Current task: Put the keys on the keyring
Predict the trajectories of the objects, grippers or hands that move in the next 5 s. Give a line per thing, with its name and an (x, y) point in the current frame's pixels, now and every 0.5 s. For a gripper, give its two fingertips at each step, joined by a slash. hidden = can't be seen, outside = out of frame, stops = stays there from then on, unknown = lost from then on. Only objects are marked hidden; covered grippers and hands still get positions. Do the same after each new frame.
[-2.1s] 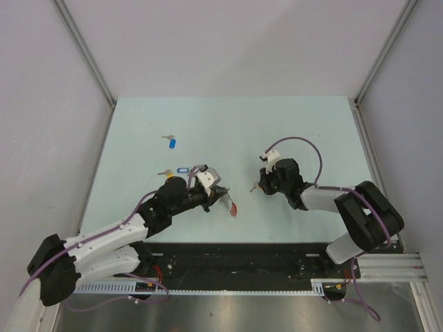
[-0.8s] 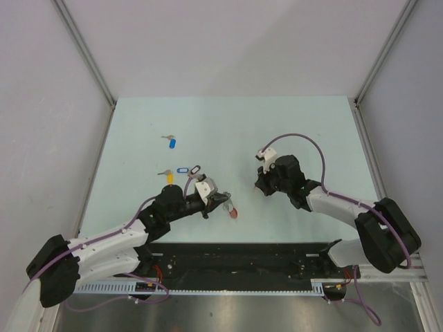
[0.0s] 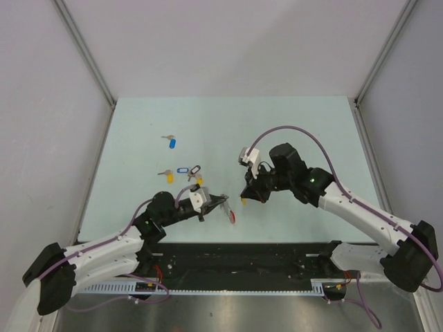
keyring with red tag: (229, 211) (228, 213) (228, 213) (228, 214) (226, 215) (226, 216) (226, 216) (226, 218) stops
key with yellow tag: (244, 201) (232, 209) (231, 209) (229, 208) (229, 208) (230, 209) stops
robot's left gripper: (225, 198)/(225, 198) (225, 201)/(225, 201) (224, 201)/(224, 201) (224, 202)/(224, 202) (223, 203)/(223, 203) (223, 202)/(223, 202) (223, 203)/(223, 203) stops
robot's right gripper: (241, 195)/(241, 195) (231, 203)/(231, 203) (229, 203)/(229, 203) (228, 202)/(228, 202) (228, 201)/(228, 201) (230, 203)/(230, 203) (231, 203)/(231, 203) (234, 205)/(234, 205) stops

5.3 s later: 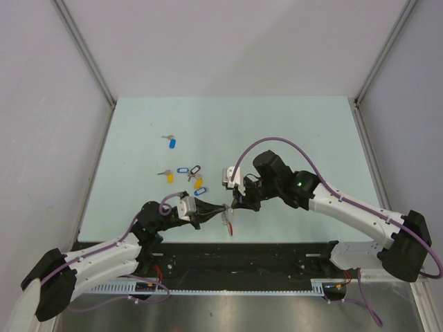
key with yellow tag: (233, 212) (233, 212) (233, 212) (232, 213) (231, 210) (232, 210) (235, 207) (237, 205) (234, 208) (235, 208) (241, 206)
robot's left gripper: (225, 207)/(225, 207) (225, 206)/(225, 206) (225, 205)/(225, 205) (225, 204)/(225, 204) (224, 202)/(224, 202) (225, 201)/(225, 201) (225, 199)/(225, 199) (223, 198)/(223, 198) (226, 202)/(226, 202) (226, 203)/(226, 203) (221, 198)/(221, 198)
robot's right gripper: (232, 207)/(232, 207) (232, 206)/(232, 206) (232, 207)/(232, 207) (232, 208)/(232, 208) (231, 205)/(231, 205) (230, 206)/(230, 206) (227, 202)/(227, 202) (236, 198)/(236, 198) (234, 202)/(234, 202) (233, 203)/(233, 203) (243, 201)/(243, 201)

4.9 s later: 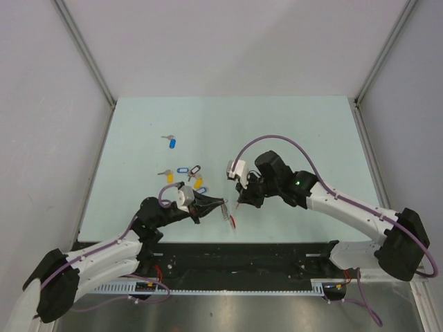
keyring with red tag: (228, 214) (220, 208) (219, 209) (219, 208) (220, 208) (220, 208) (220, 208) (220, 208) (219, 209) (223, 212) (225, 214)
key with yellow tag: (237, 206) (261, 207) (256, 204) (254, 203) (253, 203) (253, 203) (253, 203) (252, 203) (252, 202) (242, 203) (234, 208)
robot's left gripper: (223, 200)/(223, 200) (215, 194)/(215, 194) (214, 194)/(214, 194) (215, 194)/(215, 194) (215, 194)/(215, 194) (215, 194)/(215, 194) (215, 194)/(215, 194) (215, 194)/(215, 194) (215, 195)/(215, 195) (220, 199)/(220, 199) (221, 202)/(221, 202)
robot's right gripper: (239, 200)/(239, 200) (261, 202)/(261, 202) (251, 198)/(251, 198) (246, 195)/(250, 190) (252, 195)/(255, 192) (250, 196)/(253, 194) (250, 197)/(252, 195) (250, 197)/(251, 197) (250, 197)/(250, 197) (242, 194)/(242, 194) (234, 201)/(234, 201)

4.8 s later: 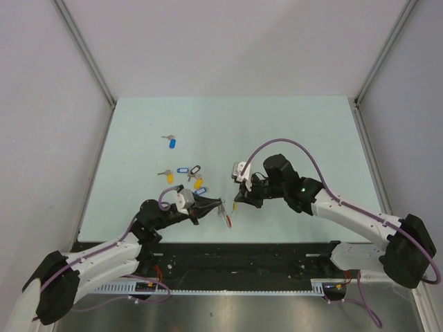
robot's right gripper: (235, 199)/(235, 199) (232, 203)/(232, 203) (230, 204)/(230, 204) (230, 206)/(230, 206) stops

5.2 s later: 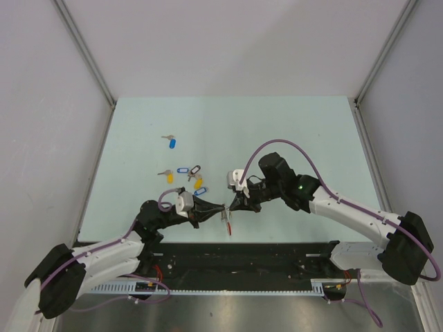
robot's left gripper: (224, 206)/(224, 206) (224, 207)/(224, 207) (225, 207)/(225, 207) (225, 208)/(225, 208) (225, 207)/(225, 207) (226, 208)/(226, 208) (227, 208)/(227, 208) (225, 204)/(225, 204) (224, 202)/(224, 202) (221, 199)/(221, 199) (216, 193)/(220, 200)

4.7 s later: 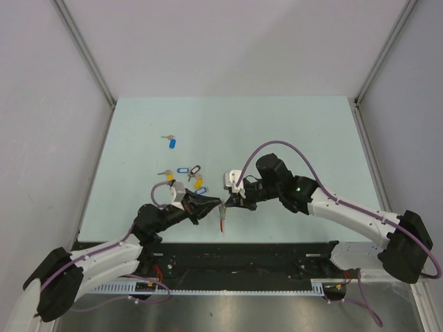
keyring with red tag: (222, 216) (226, 219) (227, 221) (227, 221) (228, 220) (224, 200) (225, 202) (225, 206) (227, 209) stops
key with yellow tag: (225, 211) (229, 213) (231, 213) (232, 214) (232, 212) (226, 194) (228, 195) (231, 198) (233, 201) stops
robot's left gripper: (220, 198)/(220, 199) (215, 193)/(219, 202) (223, 201)/(226, 214) (227, 205)/(228, 211) (227, 204)/(227, 204) (223, 183)/(223, 183) (214, 177)/(217, 180) (222, 178)/(227, 186) (222, 193)/(224, 204) (228, 194)/(228, 201) (229, 199)/(229, 199)
robot's right gripper: (225, 205)/(225, 205) (230, 210)/(230, 210) (231, 208)/(231, 208) (232, 208)/(232, 208) (232, 207)/(232, 207) (226, 191)/(226, 191) (228, 188)/(228, 188) (229, 192)/(229, 192) (229, 194)/(229, 194) stops

